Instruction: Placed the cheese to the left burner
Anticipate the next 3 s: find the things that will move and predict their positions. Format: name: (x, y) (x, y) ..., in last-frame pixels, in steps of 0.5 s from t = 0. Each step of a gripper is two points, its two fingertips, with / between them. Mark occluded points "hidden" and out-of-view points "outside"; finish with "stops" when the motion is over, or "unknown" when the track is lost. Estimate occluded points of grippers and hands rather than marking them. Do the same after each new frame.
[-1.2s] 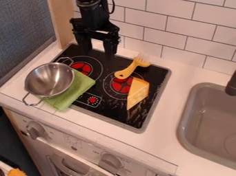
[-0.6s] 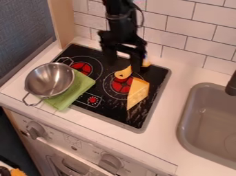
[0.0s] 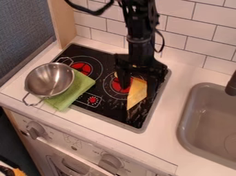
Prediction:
yellow cheese wedge: (138, 93) (138, 93) (124, 73) (106, 46) (92, 39) (89, 51) (91, 52)
black robot gripper: (125, 89)/(150, 97) (128, 94)/(147, 100) (115, 74)/(131, 78) (98, 49)/(113, 51) (84, 42)/(98, 42) (79, 52)/(94, 53) (78, 52)/(97, 53)

